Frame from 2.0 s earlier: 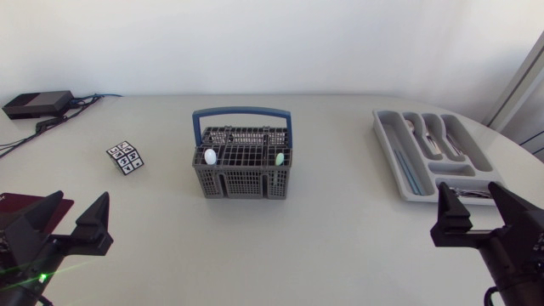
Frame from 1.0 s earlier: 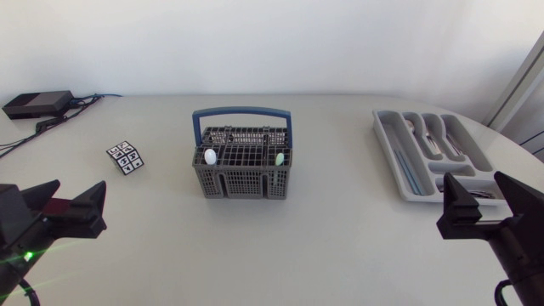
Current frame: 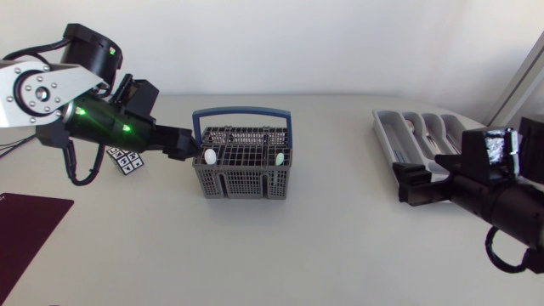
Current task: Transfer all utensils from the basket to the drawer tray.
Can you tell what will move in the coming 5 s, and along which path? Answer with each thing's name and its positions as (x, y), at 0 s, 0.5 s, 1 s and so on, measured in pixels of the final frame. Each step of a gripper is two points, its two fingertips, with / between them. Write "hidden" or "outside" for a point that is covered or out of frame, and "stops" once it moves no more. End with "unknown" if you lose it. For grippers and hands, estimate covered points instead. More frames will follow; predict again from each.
white plastic spoon: (212, 167) (212, 167) (212, 167) (211, 160) (208, 150) (218, 147) (248, 157) (270, 181) (284, 197) (298, 200) (311, 204)
robot's left gripper: (171, 146)/(203, 152) (191, 143)/(216, 152) (207, 149)/(220, 154) (214, 150)/(216, 150) (213, 140)/(213, 140) (199, 104)/(199, 104) (244, 123)/(244, 123) (274, 167)/(274, 167) (282, 179)/(282, 179) (280, 177)/(280, 177) (252, 118)/(260, 119)
robot's right gripper: (390, 167)/(435, 160) (357, 186)/(391, 168) (336, 186)/(367, 166) (331, 189)/(362, 168) (333, 186)/(364, 165) (338, 182)/(370, 158) (318, 204)/(344, 169) (284, 221)/(303, 176) (271, 218)/(280, 192) (273, 212)/(274, 209) (306, 214)/(306, 214)

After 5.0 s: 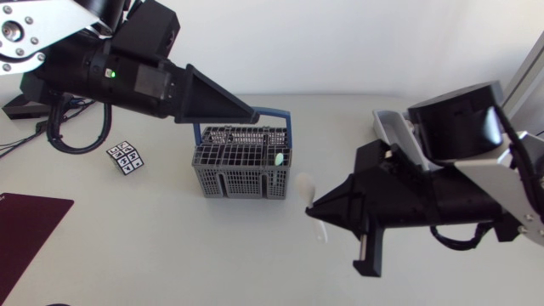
white plastic spoon: (311, 204) (376, 191) (441, 177) (465, 177) (461, 185) (458, 191) (458, 191) hidden hidden hidden hidden
light green plastic spoon: (278, 168) (278, 168) (278, 168) (278, 168) (278, 168) (278, 168) hidden hidden hidden (276, 158) (273, 131)
robot's left gripper: (252, 118)/(260, 119) (255, 123)/(276, 136) (263, 137)/(284, 154) (264, 139)/(285, 157) (263, 146)/(283, 164) (266, 153)/(285, 171) (272, 151)/(288, 162) (278, 158)/(286, 163) (282, 159)/(283, 159) (281, 154)/(281, 154) (276, 118)/(276, 118)
robot's right gripper: (306, 214)/(306, 214) (403, 184)/(403, 184) (451, 182)/(451, 182) (475, 173)/(475, 173) (467, 195)/(473, 185) (474, 184)/(495, 159) (425, 187)/(449, 160) (395, 191)/(419, 164) (382, 199)/(405, 170) (376, 202)/(398, 172) (361, 200)/(383, 169)

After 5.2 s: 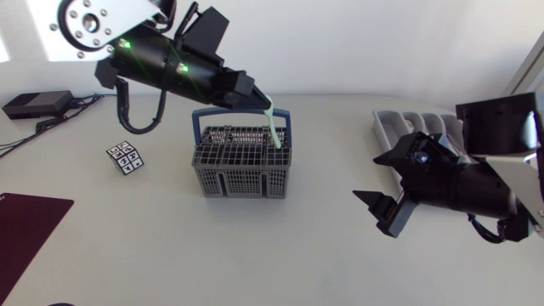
light green plastic spoon: (272, 120) (290, 172) (303, 193) (311, 212) (314, 218) (350, 199) (413, 174) (456, 177) (462, 183) (458, 191) (460, 193)
robot's left gripper: (271, 104)/(271, 104) (290, 161)/(290, 161) (306, 189)/(306, 189) (308, 200)/(308, 200) (308, 202)/(311, 206) (268, 127)/(289, 145) (216, 114)/(244, 130) (181, 122)/(212, 139) (167, 129)/(199, 146) (153, 132)/(187, 152) (134, 146)/(169, 166)
robot's right gripper: (352, 196)/(374, 163) (320, 207)/(336, 166) (305, 235)/(312, 196) (305, 223)/(307, 213) (304, 229)/(304, 228) (341, 202)/(341, 202) (428, 171)/(428, 171) (460, 180)/(460, 180) (465, 187)/(473, 179) (467, 184)/(497, 158) (436, 162)/(477, 142)

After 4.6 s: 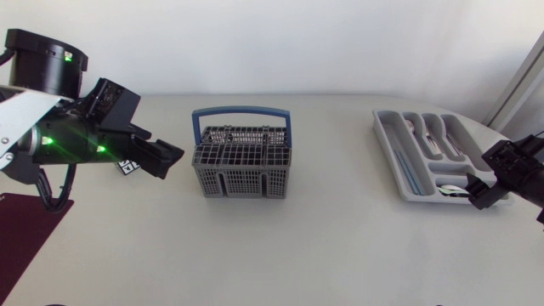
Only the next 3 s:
robot's left gripper: (150, 134)/(184, 153) (131, 149)/(166, 169) (121, 164)/(157, 183) (101, 168)/(142, 184) (88, 179)/(132, 192) (77, 185)/(124, 193) (71, 189)/(118, 192)
robot's right gripper: (464, 177)/(498, 151) (431, 159)/(472, 140) (420, 165)/(469, 149) (428, 178)/(480, 166) (429, 185)/(480, 182) (429, 187)/(479, 187) (429, 187)/(479, 187)

